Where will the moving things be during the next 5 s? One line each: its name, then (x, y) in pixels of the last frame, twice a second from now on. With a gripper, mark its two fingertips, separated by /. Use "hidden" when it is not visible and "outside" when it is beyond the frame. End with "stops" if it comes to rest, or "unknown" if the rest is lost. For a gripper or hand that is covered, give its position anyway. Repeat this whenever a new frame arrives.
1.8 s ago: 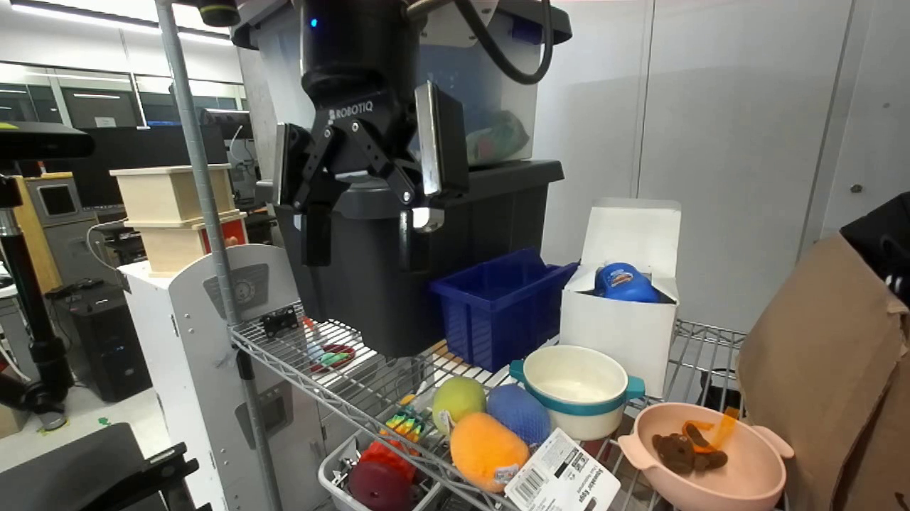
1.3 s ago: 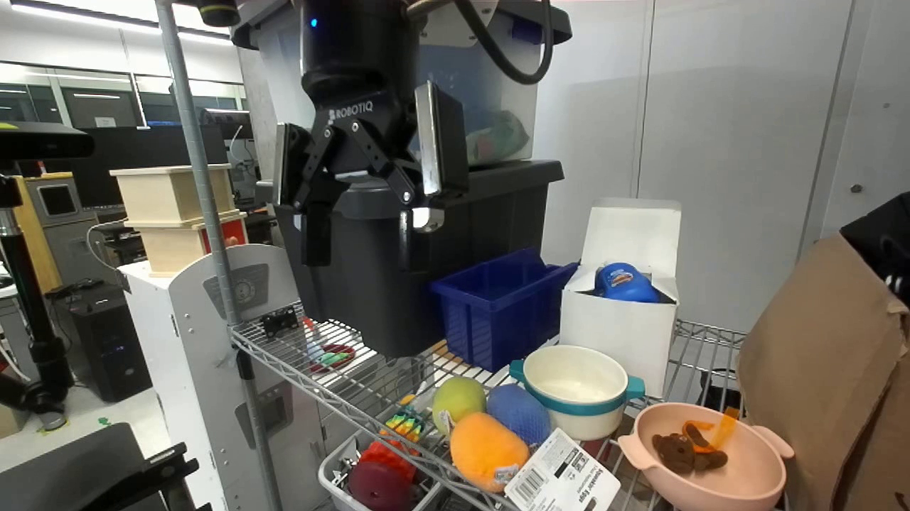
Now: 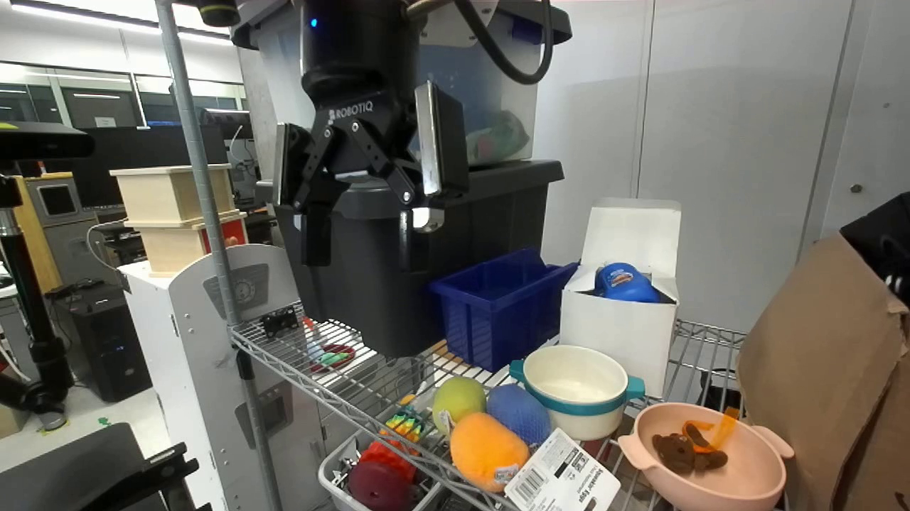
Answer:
gripper: (415, 272)/(322, 268) (415, 272)/(322, 268) (415, 272)/(322, 268) (415, 272)/(322, 268) (415, 272)/(322, 268) (415, 272)/(322, 268) (415, 272)/(322, 268) (415, 272)/(322, 268) (414, 274)/(321, 269) (444, 276)/(347, 269) (461, 295)/(373, 280)

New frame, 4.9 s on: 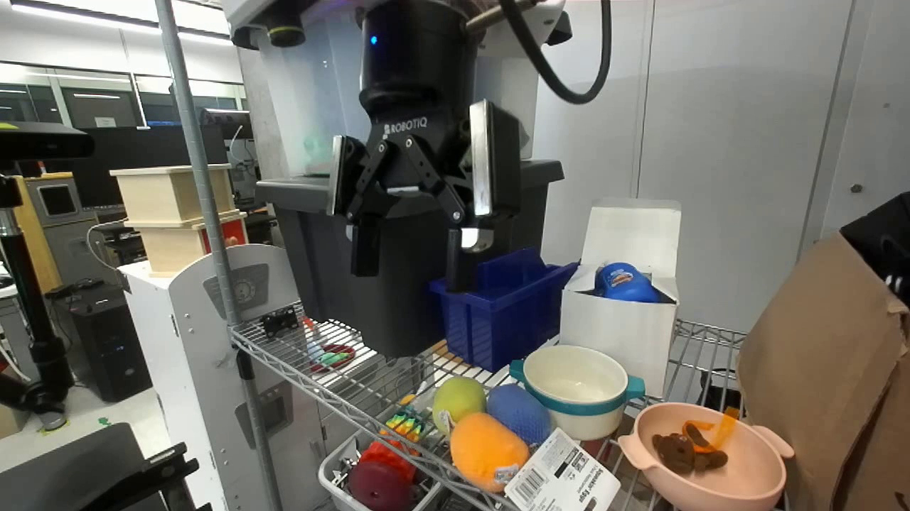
gripper: (461, 292)/(370, 278) (495, 302)/(404, 281) (546, 318)/(457, 301) (548, 329)/(459, 311) (534, 347)/(455, 323) (526, 374)/(459, 346) (527, 402)/(462, 371) (531, 430)/(469, 395) (539, 451)/(477, 414) (527, 450)/(492, 429) (520, 438)/(512, 434)

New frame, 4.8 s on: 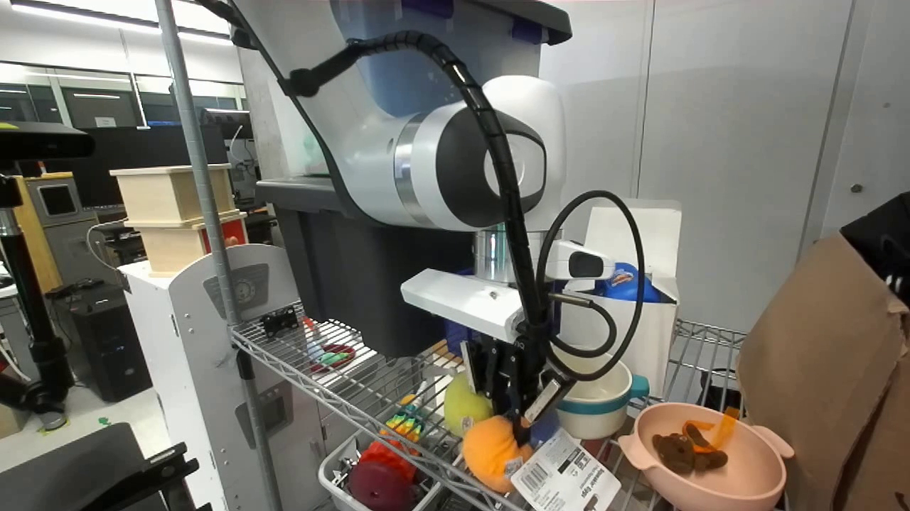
plush fruit bundle with tag: (512, 437) (513, 424) (514, 409) (509, 380) (502, 325) (503, 282) (504, 239) (505, 254) (503, 268) stops
gripper: (521, 442)/(505, 433) (521, 434)/(514, 430) (522, 407)/(515, 403) (517, 386)/(509, 382) (508, 320)/(501, 318) (498, 245)/(492, 244) (504, 219)/(499, 217) (520, 227)/(501, 223) (536, 227)/(494, 217) (559, 242)/(507, 231) (568, 297)/(488, 282)

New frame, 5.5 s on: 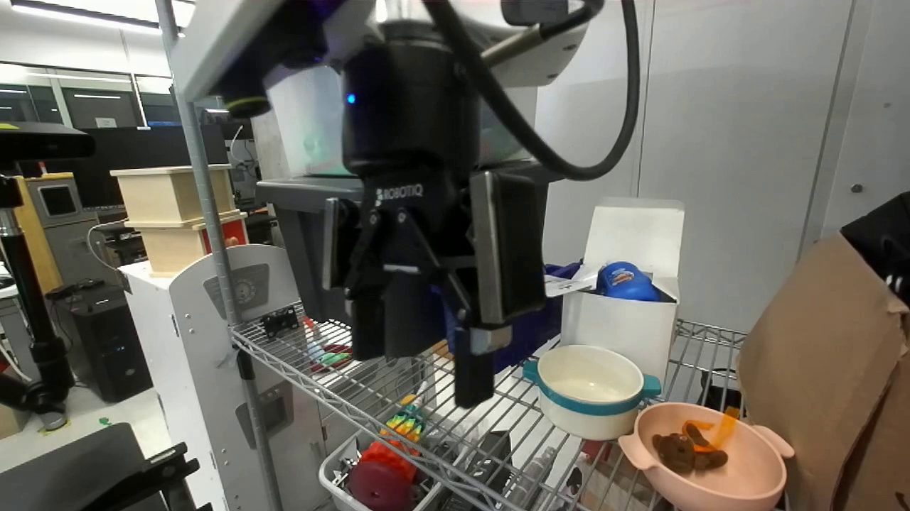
gripper: (476, 400)/(376, 361) (434, 427)/(334, 378) stops

